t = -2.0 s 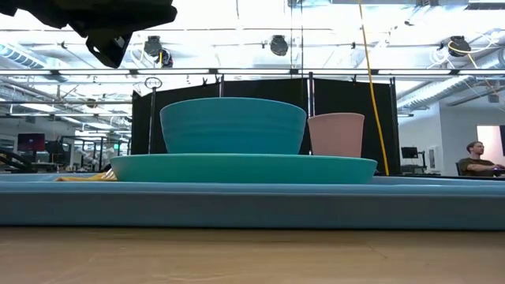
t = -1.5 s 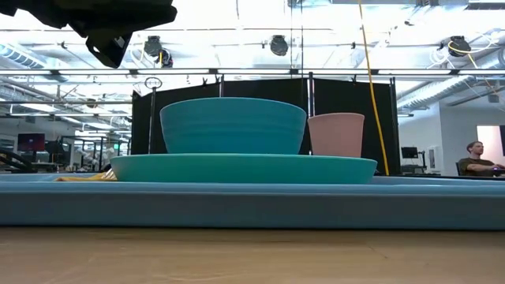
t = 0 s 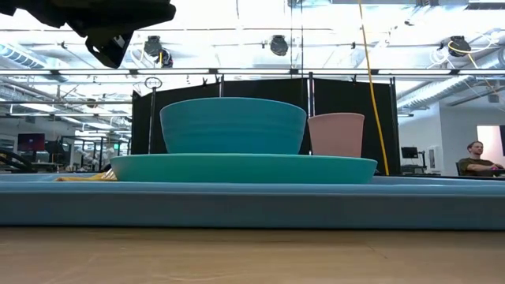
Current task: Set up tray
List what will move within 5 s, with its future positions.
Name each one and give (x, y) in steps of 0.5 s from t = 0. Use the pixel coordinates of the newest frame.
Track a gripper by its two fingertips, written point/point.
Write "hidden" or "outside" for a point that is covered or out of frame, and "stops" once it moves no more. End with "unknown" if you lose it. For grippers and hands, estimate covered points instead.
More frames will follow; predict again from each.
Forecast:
knife with cream handle: hidden hidden (497, 146) (481, 111) (430, 81) (374, 67) (338, 58) (306, 48) (293, 42) (284, 37) (280, 34)
robot's left gripper: (172, 12)/(168, 0) (173, 12)/(168, 0) (173, 12)/(168, 0) (180, 17)/(176, 6) (189, 25)/(187, 14) (206, 39)/(205, 33) (209, 45)/(210, 39) (220, 27)/(222, 7) (224, 24)/(225, 4) (227, 19)/outside (230, 21)/outside
robot's right gripper: outside outside outside outside (440, 83)/(437, 82) (367, 73)/(365, 71) (329, 63)/(327, 61) (304, 55)/(303, 53) (290, 43)/(289, 41) (286, 45)/(285, 43) (281, 42)/(280, 40)

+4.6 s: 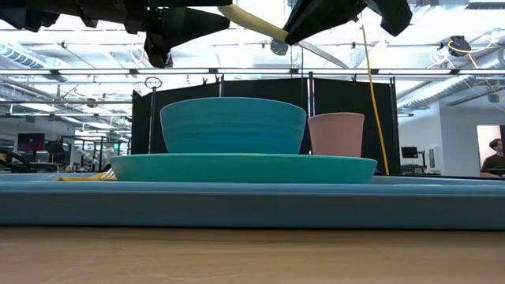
knife with cream handle: (282, 35) (279, 33) (296, 38) (310, 39) (296, 33) (234, 34) (198, 37) (195, 38) (193, 39) (200, 61) (205, 84)
robot's left gripper: (227, 19)/outside (230, 20)/outside (229, 27)/(229, 21) (230, 9)/(230, 2) (220, 10)/(220, 5) outside (112, 4)/(113, 5) outside outside (119, 20)/(121, 14) (129, 83)/(131, 77)
robot's right gripper: (284, 44)/(283, 42) (281, 42)/(280, 40) (283, 42)/(283, 41) (274, 35)/(274, 34) (272, 15)/(272, 15) (277, 12)/(277, 12) (278, 11)/(278, 11) (278, 12)/(278, 12) (289, 29)/(289, 29) (291, 39)/(291, 39) (284, 47)/(284, 47)

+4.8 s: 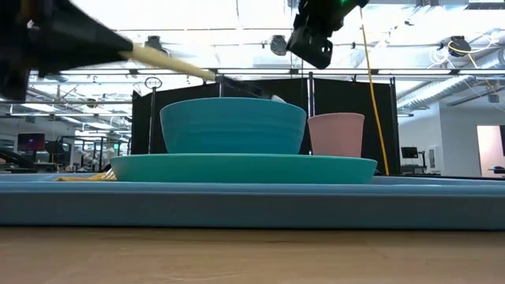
knife with cream handle: (204, 74) (208, 98) (196, 99) (185, 84) (182, 91) (179, 98) (180, 107) (186, 104) (189, 99) (188, 90) (188, 82)
robot's left gripper: (129, 55)/(131, 49) (138, 84)/(141, 78) (143, 79)/(147, 76) (141, 55)/(144, 54) (143, 58)/(146, 60) (146, 61)/(148, 65) (157, 78)/(158, 82) (154, 74)/(155, 78) (149, 66)/(150, 71) (142, 58)/(142, 64) (141, 46)/(141, 52)
robot's right gripper: (288, 48)/(288, 48) (275, 46)/(275, 46) (263, 50)/(263, 50) (240, 43)/(240, 43) (242, 40)/(242, 40) (230, 50)/(230, 50) (243, 38)/(243, 38) (253, 40)/(253, 40) (252, 60)/(252, 61) (240, 57)/(240, 73) (233, 71)/(234, 90)

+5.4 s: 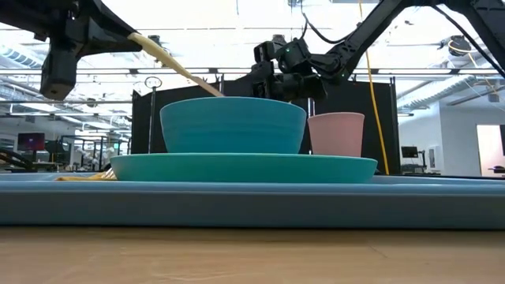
knife with cream handle: (188, 76) (188, 76) (188, 76) (189, 76) (188, 76) (187, 77) (176, 82) (130, 156) (109, 177) stops
robot's left gripper: (141, 39)/(141, 45) (141, 38)/(141, 44) (141, 39)/(142, 45) (145, 39)/(145, 45) (145, 38)/(146, 44) (145, 38)/(145, 44) (145, 37)/(147, 45) (147, 33)/(150, 50) (141, 33)/(145, 40) (140, 30)/(140, 30) (130, 54)/(130, 53)
robot's right gripper: (231, 84)/(233, 101) (227, 81)/(230, 99) (226, 86)/(229, 100) (224, 87)/(227, 97) (222, 92)/(223, 101) (218, 95)/(218, 98) (219, 96)/(219, 96) (218, 94)/(218, 94) (221, 89)/(221, 89) (220, 57)/(220, 57) (222, 47)/(222, 47)

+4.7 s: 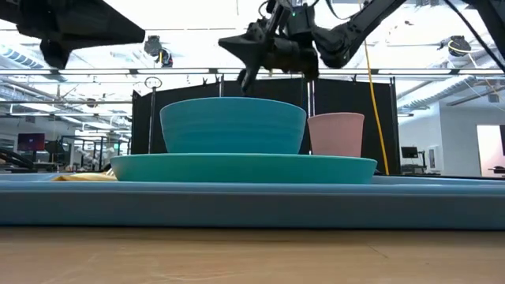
knife with cream handle: (109, 177) (109, 177) (109, 177) (110, 177) (110, 177) (110, 177) (112, 178) (118, 178) (125, 177) (125, 176) (127, 161)
teal plate: (244, 169) (244, 169) (244, 169) (244, 169) (244, 169) (244, 169) (244, 169) (245, 169) (249, 169) (254, 169) (254, 169)
robot's left gripper: (143, 34)/(143, 34) (123, 79)/(123, 79) (85, 129)/(85, 128) (106, 132)/(116, 118) (95, 175)/(104, 168) (92, 167)/(101, 161) (96, 165)/(106, 163) (94, 184)/(104, 185) (104, 185)/(107, 185) (101, 184)/(104, 184) (106, 163)/(111, 161)
robot's right gripper: (219, 43)/(219, 43) (221, 52)/(221, 52) (221, 57)/(221, 57) (225, 66)/(225, 66) stops

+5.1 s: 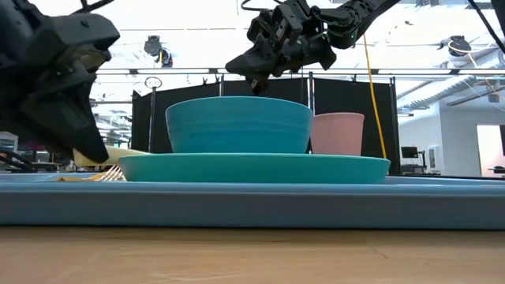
knife with cream handle: (128, 158) (118, 148) (107, 173) (103, 178) (110, 176) stops
blue bowl: (239, 129) (239, 129) (245, 130) (247, 130) (251, 131) stops
teal plate: (254, 169) (254, 169) (261, 169) (264, 169) (268, 169) stops
robot's left gripper: (102, 162)/(107, 159) (82, 151)/(88, 146) (75, 178)/(82, 172) (71, 187)/(93, 170) (81, 170)/(96, 156) (84, 156)/(89, 151) (123, 66)/(123, 65) outside outside (195, 4)/(195, 4) (143, 12)/(143, 12)
robot's right gripper: (226, 68)/(226, 68) (226, 69)/(226, 69) (226, 68)/(226, 68) (226, 68)/(226, 68) (226, 68)/(226, 68) (226, 68)/(226, 68) (228, 62)/(228, 62) outside outside outside outside

